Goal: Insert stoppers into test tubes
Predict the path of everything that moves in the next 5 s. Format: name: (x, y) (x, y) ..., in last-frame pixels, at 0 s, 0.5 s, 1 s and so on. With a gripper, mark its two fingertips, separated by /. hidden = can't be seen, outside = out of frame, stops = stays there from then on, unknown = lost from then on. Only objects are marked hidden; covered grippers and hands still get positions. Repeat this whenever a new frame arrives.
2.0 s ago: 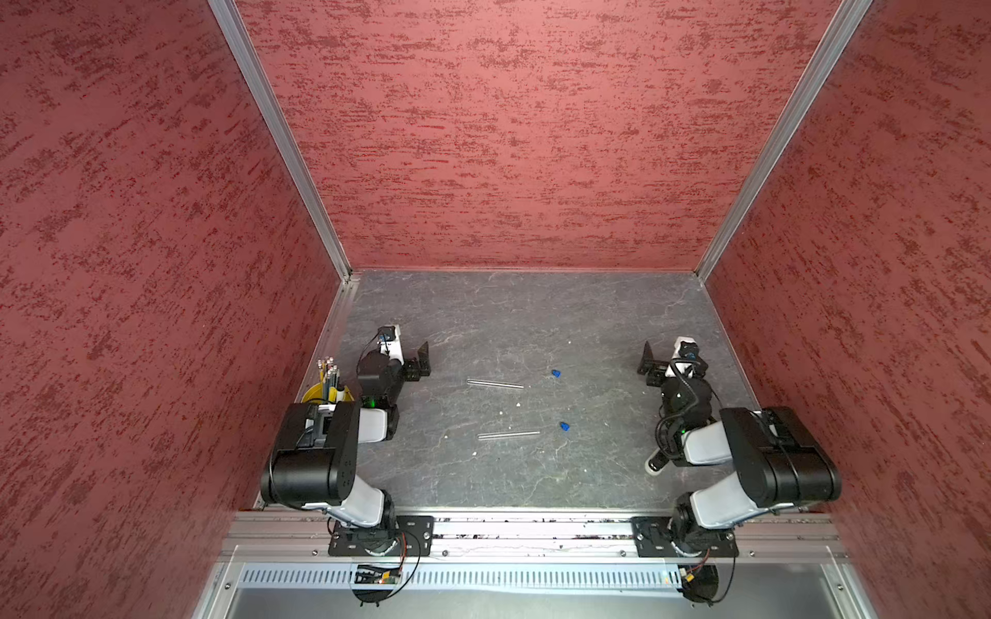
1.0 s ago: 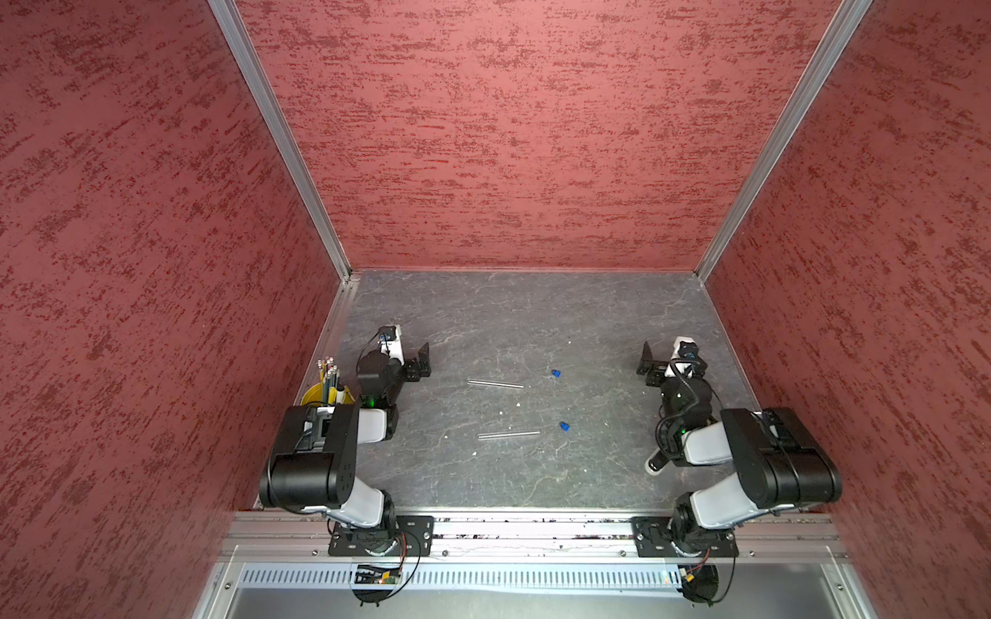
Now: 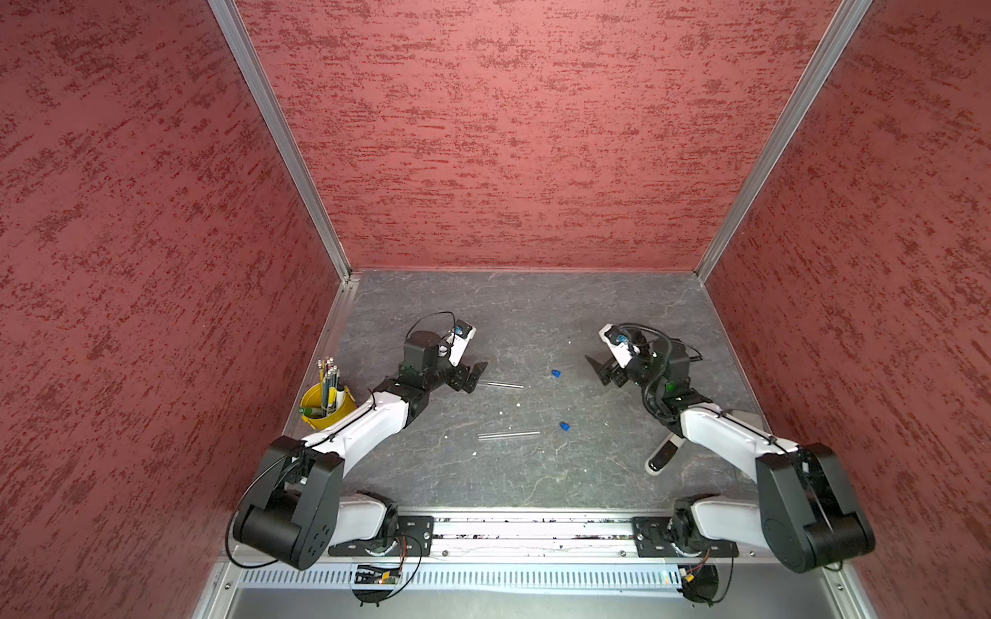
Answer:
robot's right gripper: (587, 356)/(613, 330) (572, 381)/(586, 356) (561, 376)/(569, 360) (558, 380)/(564, 368) stops

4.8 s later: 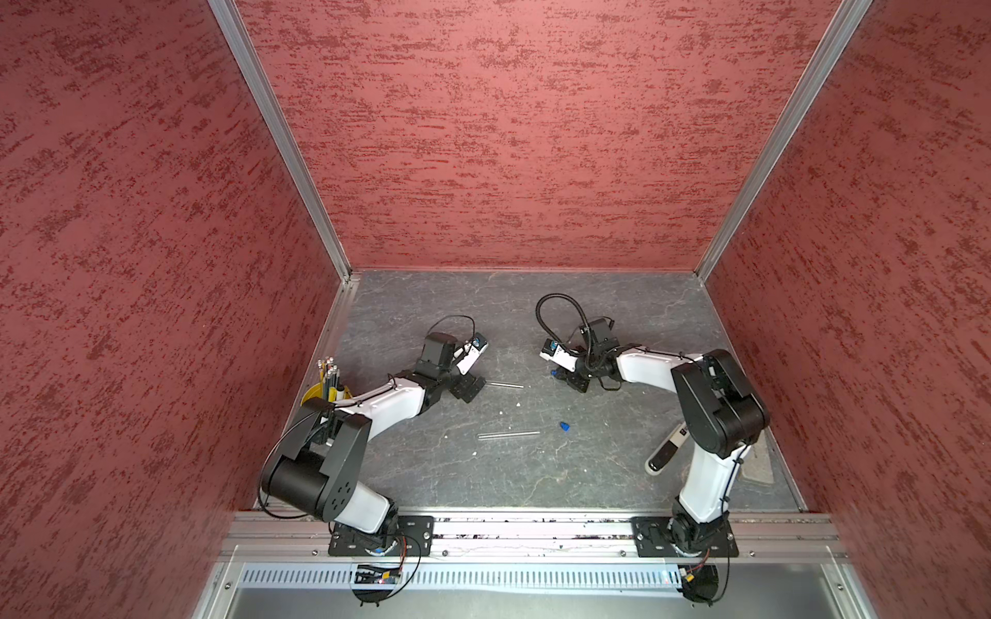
robot's left gripper: (457, 355)/(482, 380) (463, 353)/(487, 379) (464, 358)/(487, 385) (471, 365)/(488, 396) (480, 362)/(490, 393) (487, 362)/(491, 390) (488, 369)/(490, 392) (491, 372)/(491, 390) stops

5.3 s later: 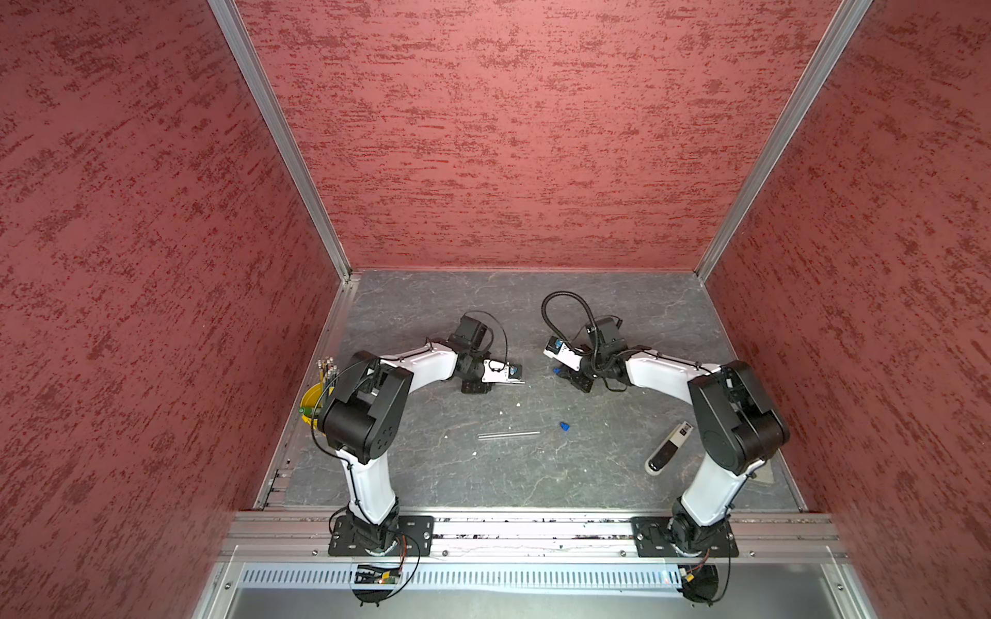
robot's right gripper: (559, 374)/(561, 369) (557, 373)/(559, 368) (552, 378)/(554, 374) (547, 381)/(548, 376) stops

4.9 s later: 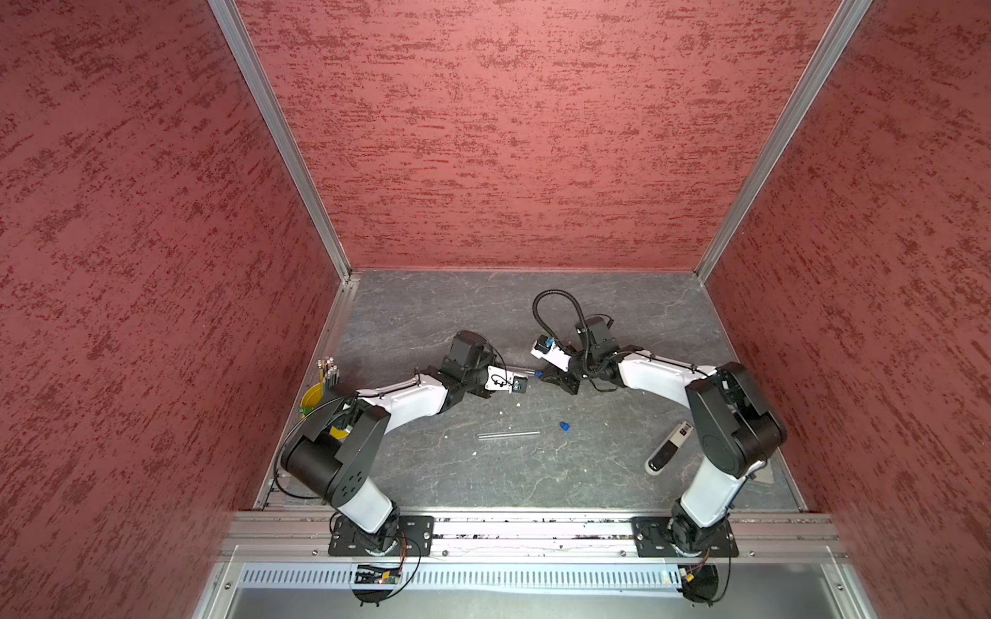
robot's right gripper: (540, 378)/(542, 373) (540, 378)/(541, 373) (540, 378)/(541, 373) (539, 378)/(540, 373) (538, 376)/(539, 371) (538, 377)/(539, 372) (538, 377)/(539, 373) (537, 380)/(540, 368) (540, 380)/(545, 364) (553, 374)/(559, 358) (556, 370)/(563, 355)

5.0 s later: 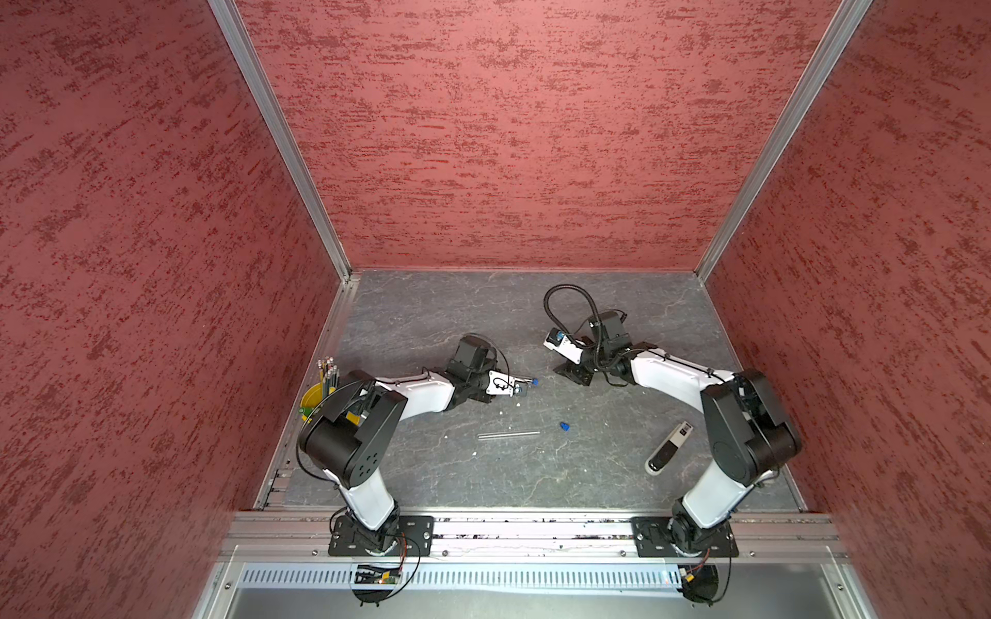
robot's left gripper: (500, 373)/(499, 379) (499, 376)/(498, 382) (498, 377)/(497, 383) (498, 377)/(497, 384) (498, 375)/(497, 385) (499, 372)/(498, 383) (504, 386)/(503, 398) (500, 424)/(500, 436) (495, 430)/(495, 441) stops

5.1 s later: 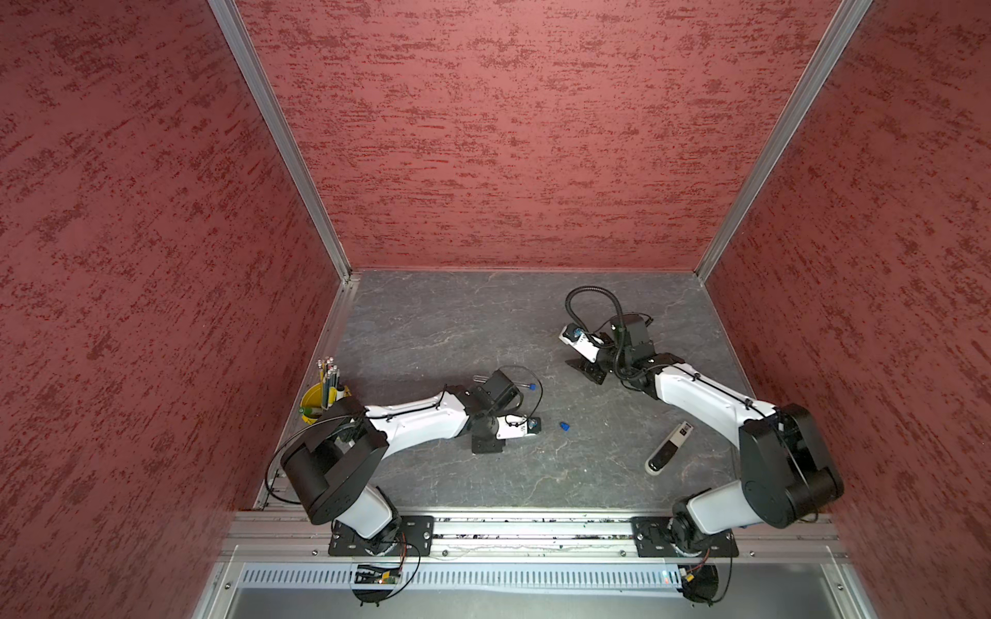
robot's left gripper: (498, 432)/(498, 443) (498, 433)/(498, 442) (497, 432)/(497, 440) (495, 427)/(495, 435) (494, 415)/(494, 423) stops
robot's right gripper: (568, 361)/(576, 346) (568, 361)/(576, 346) (570, 368)/(578, 352) (570, 387)/(579, 372) (569, 414)/(578, 399) (568, 417)/(577, 403) (559, 415)/(570, 403) (553, 418)/(566, 410) (560, 432)/(574, 426) stops

